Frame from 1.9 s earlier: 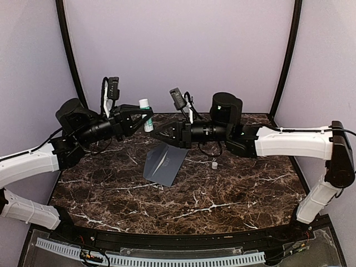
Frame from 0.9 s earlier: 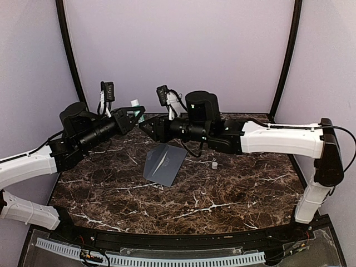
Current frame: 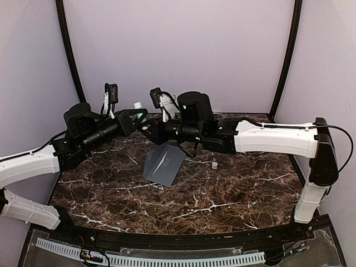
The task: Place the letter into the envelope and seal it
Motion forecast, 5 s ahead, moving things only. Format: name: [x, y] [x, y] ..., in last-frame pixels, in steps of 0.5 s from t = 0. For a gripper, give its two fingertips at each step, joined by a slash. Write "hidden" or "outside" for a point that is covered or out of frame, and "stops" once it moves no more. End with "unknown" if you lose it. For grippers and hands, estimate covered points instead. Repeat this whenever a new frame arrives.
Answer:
white and green glue stick: [141, 116] [142, 118] [141, 118] [136, 113] [137, 115] [137, 116] [137, 117] [138, 119] [138, 120] [133, 116] [132, 115]
robot's left gripper: [143, 112]/[146, 111] [147, 113]/[149, 114] [147, 114]/[146, 116] [138, 105]/[139, 106] [138, 111]/[141, 111] [139, 112]/[142, 111] [139, 113]/[142, 112] [144, 113]/[143, 114] [145, 117]/[143, 118] [136, 109]/[138, 110] [135, 112]/[137, 111]
robot's right gripper: [138, 128]/[143, 126] [141, 130]/[144, 129] [141, 133]/[141, 131] [149, 120]/[155, 114] [138, 132]/[149, 127] [134, 128]/[142, 126] [136, 130]/[140, 128] [138, 132]/[140, 131] [139, 136]/[140, 134] [150, 123]/[158, 119] [134, 132]/[145, 128]

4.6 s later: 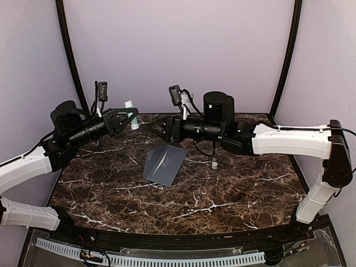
white and green glue stick: [132, 115] [133, 116] [134, 117] [137, 118] [137, 117] [134, 110] [133, 107] [135, 108] [136, 110] [138, 111] [137, 114]
robot's left gripper: [135, 110]/[137, 110] [135, 112]/[138, 112] [137, 114]/[140, 113] [142, 114]/[143, 115] [144, 115]/[142, 117] [137, 102]/[138, 103] [137, 103]/[138, 102] [138, 104]/[139, 104] [138, 104]/[140, 104] [142, 106]/[142, 107] [145, 111]/[143, 113]
robot's right gripper: [147, 127]/[156, 123] [132, 134]/[141, 130] [131, 131]/[136, 129] [136, 132]/[138, 130] [137, 135]/[138, 131] [143, 124]/[153, 117] [132, 132]/[142, 126] [132, 126]/[140, 122] [132, 125]/[138, 122] [136, 128]/[139, 126] [139, 134]/[140, 132]

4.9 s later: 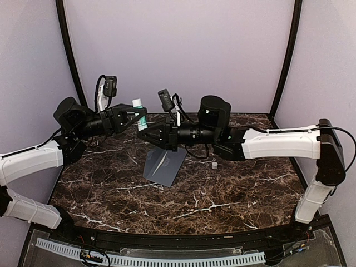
white and green glue stick: [140, 115] [128, 108] [131, 112] [132, 113] [133, 114] [134, 116] [135, 116] [134, 110] [136, 113] stops
robot's left gripper: [145, 110]/[144, 112] [134, 103]/[133, 104] [134, 108]/[136, 108] [136, 109]/[138, 110] [137, 110]/[139, 110] [143, 113]/[143, 114] [140, 111]/[139, 112] [138, 106]/[139, 106] [139, 109]/[141, 109] stops
robot's right gripper: [139, 133]/[140, 131] [151, 116]/[159, 108] [131, 128]/[144, 121] [127, 128]/[136, 123] [130, 125]/[134, 123] [136, 130]/[138, 128] [142, 126]/[146, 120] [142, 124]/[152, 119] [129, 134]/[138, 129] [131, 130]/[140, 126] [134, 129]/[137, 127]

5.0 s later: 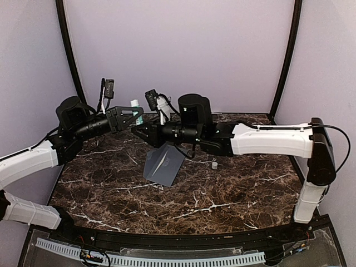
robot's left gripper: [141, 110]/[142, 110] [145, 114]/[143, 116] [141, 109]/[140, 111] [134, 103]/[136, 104] [137, 107]/[139, 107] [138, 108]/[140, 108] [140, 110]/[141, 110] [143, 114]/[141, 116] [141, 111]/[139, 113] [131, 101]/[133, 101] [134, 105]/[136, 104]
robot's right gripper: [133, 129]/[137, 127] [135, 136]/[137, 134] [150, 115]/[157, 108] [143, 117]/[154, 112] [135, 122]/[141, 119] [133, 124]/[140, 121] [134, 125]/[138, 124] [135, 133]/[136, 130] [147, 121]/[151, 113] [139, 121]/[149, 115] [130, 121]/[138, 117]

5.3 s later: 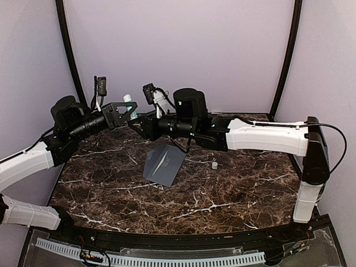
robot's left gripper: [134, 105]/[136, 105] [135, 106]/[137, 106] [140, 110]/[139, 111] [136, 104]/[135, 105] [131, 98]/[133, 98] [134, 102]/[136, 102] [137, 105]/[138, 105] [139, 106]/[139, 107] [131, 98]/[132, 98] [129, 101]/[131, 99] [127, 117]/[129, 114]
robot's right gripper: [129, 124]/[137, 120] [131, 124]/[134, 122] [134, 130]/[135, 128] [147, 110]/[151, 103] [132, 120]/[142, 113] [126, 121]/[135, 116] [129, 123]/[133, 120] [133, 121]/[139, 114] [133, 118]/[144, 111] [132, 125]/[146, 116] [144, 128]/[157, 122]

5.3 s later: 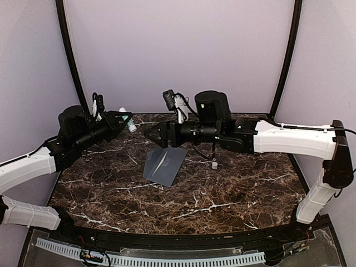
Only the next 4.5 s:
robot's left gripper: [130, 118]/[132, 115] [134, 120]/[136, 117] [135, 119]/[136, 116] [137, 119]/[137, 117] [138, 117]/[137, 116] [139, 118]/[136, 118] [133, 113]/[133, 113] [136, 117]/[136, 116] stops
robot's right gripper: [145, 134]/[158, 130] [133, 135]/[143, 132] [133, 135]/[139, 133] [134, 134]/[138, 134] [135, 136]/[137, 135] [137, 137]/[138, 135] [143, 118]/[151, 114] [132, 129]/[138, 126] [130, 131]/[136, 127] [132, 128]/[135, 127]

